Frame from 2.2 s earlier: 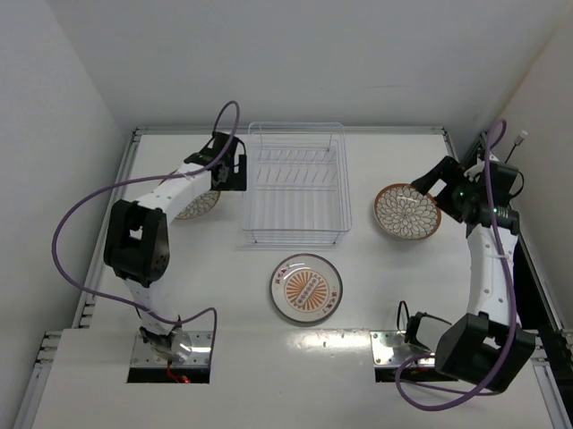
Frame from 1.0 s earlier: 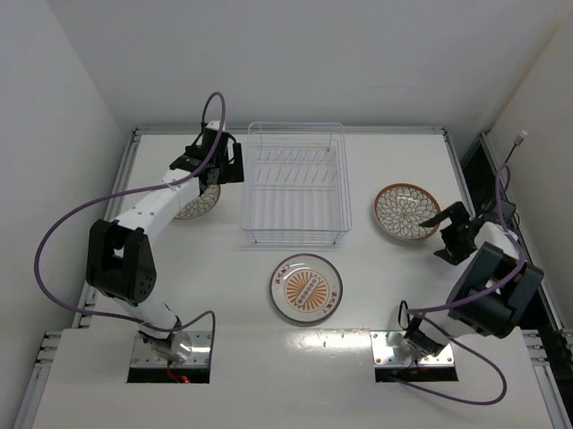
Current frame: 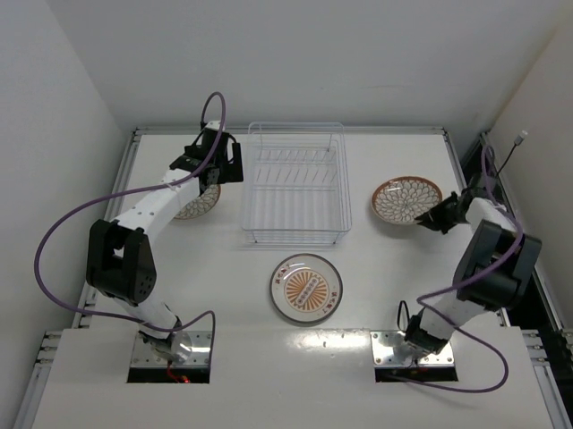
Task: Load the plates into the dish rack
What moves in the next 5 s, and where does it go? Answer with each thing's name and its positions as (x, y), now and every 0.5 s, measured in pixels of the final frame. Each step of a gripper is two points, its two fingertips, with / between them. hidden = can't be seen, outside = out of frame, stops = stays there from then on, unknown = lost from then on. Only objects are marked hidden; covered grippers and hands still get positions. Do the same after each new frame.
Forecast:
brown-rimmed floral plate: (406, 200) (372, 105) (350, 134) (343, 147) (335, 146) (325, 148) (322, 153) stops
right gripper: (415, 219)/(417, 223) (386, 127)/(390, 131) (350, 136)/(354, 138) (334, 143)/(340, 145) (325, 143)/(330, 143) (316, 140)/(321, 139) (311, 143)/(333, 131) (322, 164)/(361, 146) (356, 246)/(382, 255) (337, 291)/(365, 307) (330, 293)/(354, 308)

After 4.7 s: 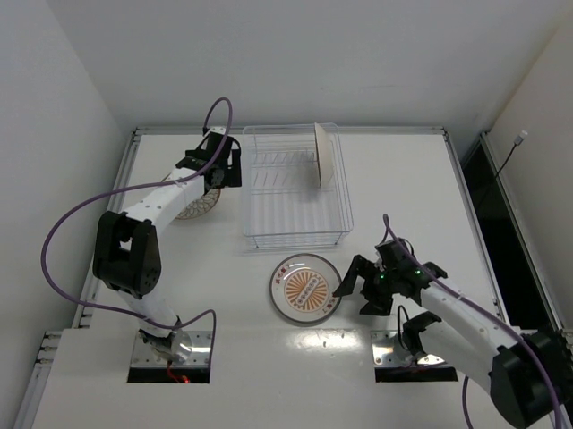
orange sunburst plate: (306, 288) (306, 288) (301, 285) (305, 280) (319, 224) (324, 158) (311, 131) (302, 132) (302, 138) (304, 148) (305, 155)
right gripper: (333, 295)/(360, 313) (328, 292)/(351, 306) (327, 290)/(337, 296) (332, 284)/(338, 288) (347, 231)/(353, 236) (344, 167)/(350, 172) (311, 136)/(316, 137) (294, 132)/(300, 130) (292, 132)/(298, 131) (293, 140)/(299, 138) (294, 145)/(300, 143)

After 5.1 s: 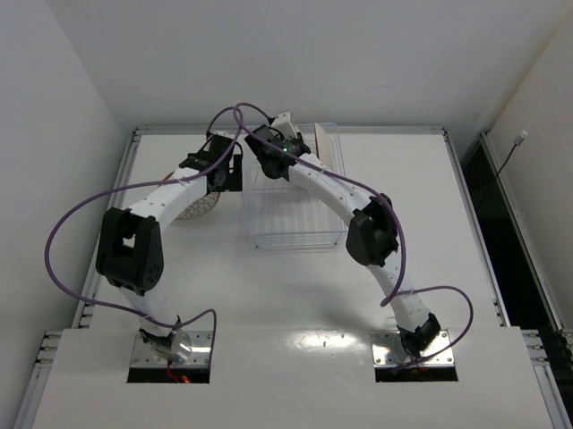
brown-rimmed floral plate: (191, 193) (190, 193) (189, 192) (188, 192) (187, 193) (195, 177) (237, 109) (282, 125) (297, 137) (290, 152) (293, 156)
left gripper: (238, 155)/(206, 156) (234, 164)/(206, 163) (220, 192)/(205, 186) (212, 205)/(205, 198) (210, 203)/(206, 198) (215, 183)/(213, 179) (240, 106)/(240, 103) (278, 115)/(279, 111) (292, 124)/(293, 121) (288, 140)/(289, 136) (286, 143)/(294, 135)
right gripper: (295, 146)/(301, 143) (289, 153)/(316, 139) (295, 186)/(319, 178) (302, 204)/(325, 199) (310, 208)/(334, 204) (323, 216)/(347, 211) (343, 234)/(368, 230) (357, 243)/(382, 239) (362, 249)/(386, 243) (360, 251)/(382, 245) (365, 246)/(389, 240)

